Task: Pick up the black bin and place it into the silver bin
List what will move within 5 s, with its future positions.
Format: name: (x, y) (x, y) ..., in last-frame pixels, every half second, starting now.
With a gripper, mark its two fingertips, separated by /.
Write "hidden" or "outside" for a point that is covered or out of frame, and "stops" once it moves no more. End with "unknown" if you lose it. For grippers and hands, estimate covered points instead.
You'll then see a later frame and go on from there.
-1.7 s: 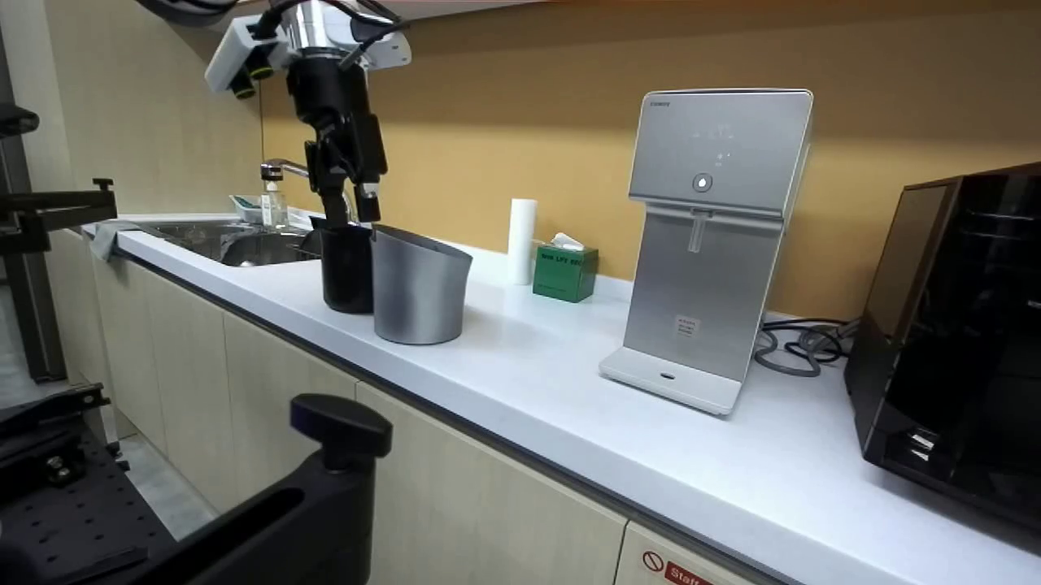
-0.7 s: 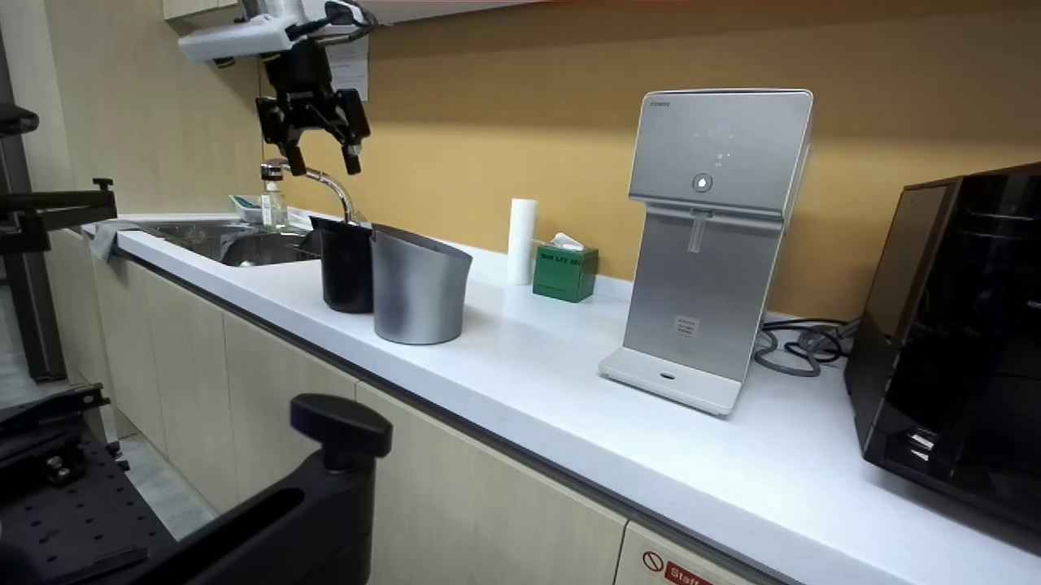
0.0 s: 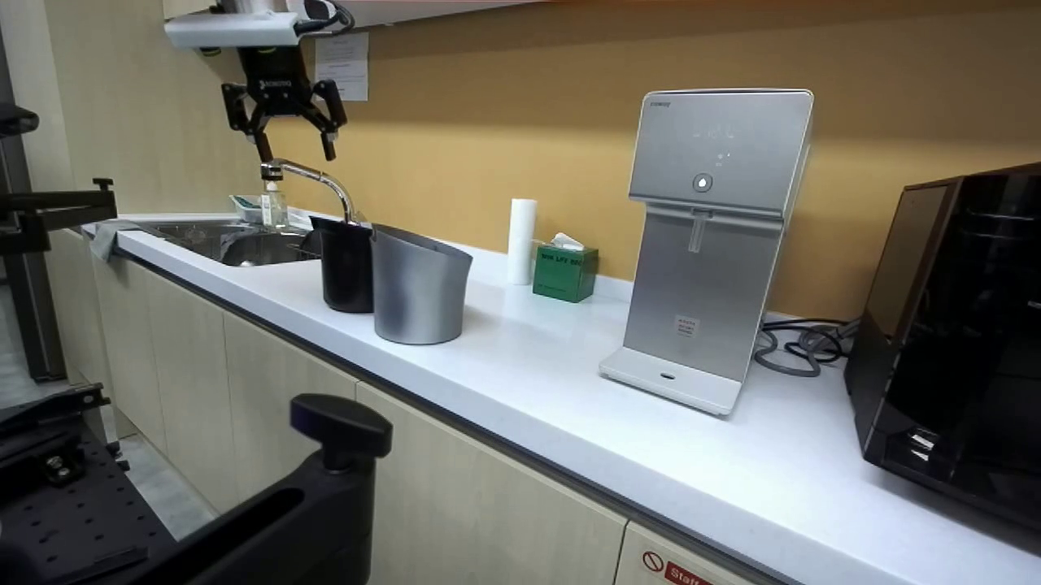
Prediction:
gripper: (329, 158)/(270, 160) (292, 162)/(228, 163) (279, 170)/(223, 170) (311, 171)/(261, 173) (339, 175)/(293, 178) (369, 182)/(334, 186) (382, 187)/(351, 189) (404, 196)/(371, 197) (410, 211)/(375, 211) (405, 203)/(369, 202) (365, 214)/(330, 213)

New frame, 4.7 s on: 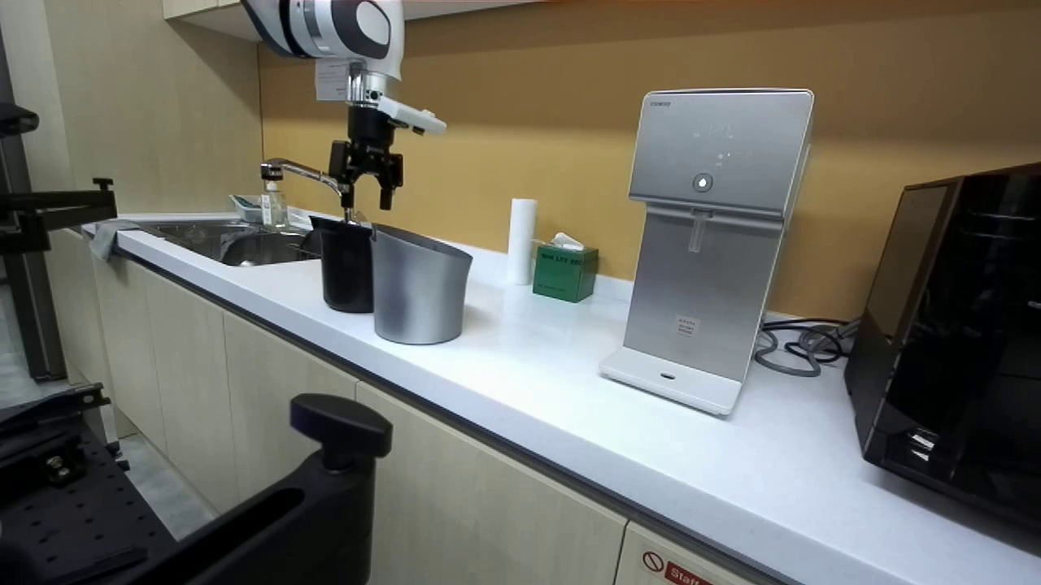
black bin: (355, 267) (355, 267) (355, 267) (355, 267) (355, 267) (355, 267) (355, 267) (355, 267) (355, 267) (352, 255) (349, 242)
gripper: (386, 210)/(351, 208) (358, 212)/(323, 213) (348, 210)/(314, 216) (356, 203)/(324, 213) (369, 209)/(338, 219) (373, 225)/(341, 233) (376, 234)/(344, 239) (378, 246)/(346, 250) (378, 253)/(356, 255) (372, 255)/(363, 256) (366, 251)/(366, 251)

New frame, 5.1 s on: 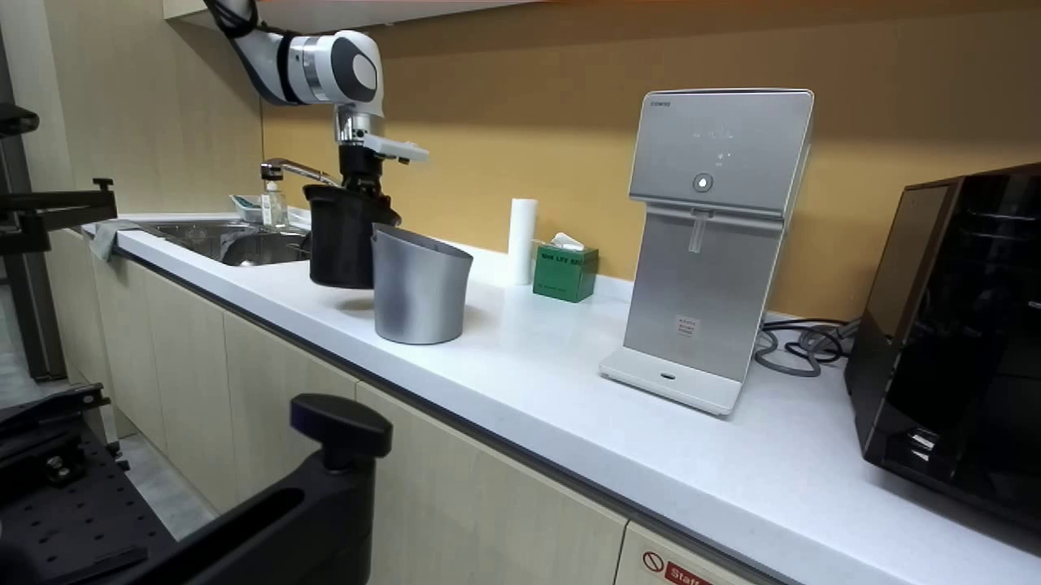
black bin: (348, 239) (348, 193) (368, 167) (383, 166) (419, 159) (453, 149) (476, 140) (461, 143) (442, 151) (442, 165) (442, 179)
gripper: (364, 244)/(364, 244) (361, 200)/(361, 200) (386, 165)/(386, 165) (395, 172)/(395, 172) (434, 163)/(434, 163) (491, 147)/(491, 147) (496, 140)/(496, 140) (482, 150)/(482, 150) (462, 163)/(462, 163) (453, 182)/(453, 182) (459, 193)/(459, 193)

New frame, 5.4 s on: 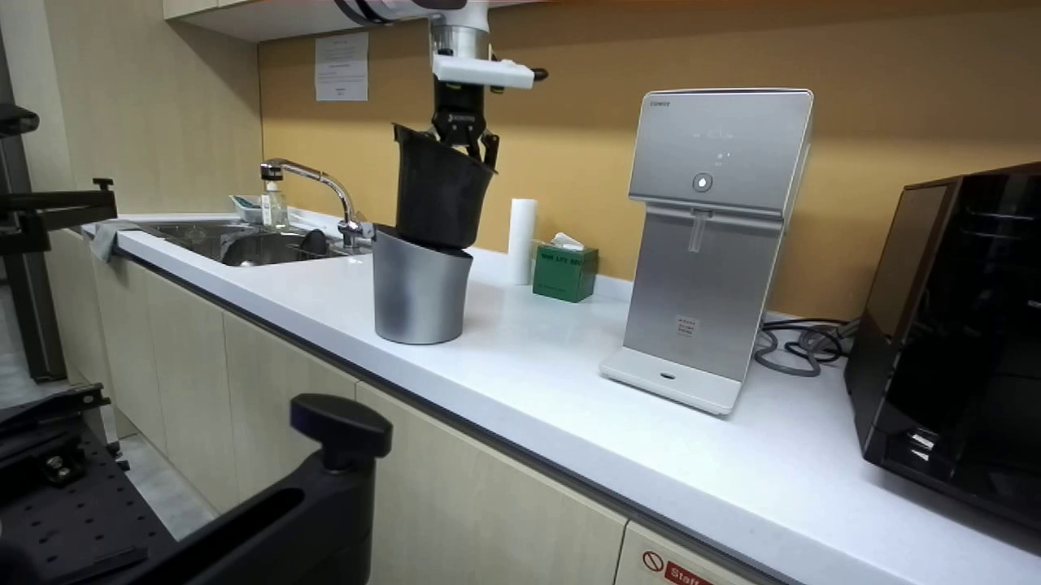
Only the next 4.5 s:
black bin: (442, 190) (436, 197) (429, 204) (420, 209) (411, 215) (404, 231) (409, 256) (417, 268) (420, 283) (420, 283)
gripper: (462, 194)/(462, 194) (460, 199)/(460, 199) (451, 201)/(451, 201) (438, 201)/(438, 201) (428, 205)/(428, 205) (425, 226)/(425, 226) (430, 244)/(426, 245) (447, 245)/(415, 247) (468, 204)/(417, 207) (472, 168)/(419, 173)

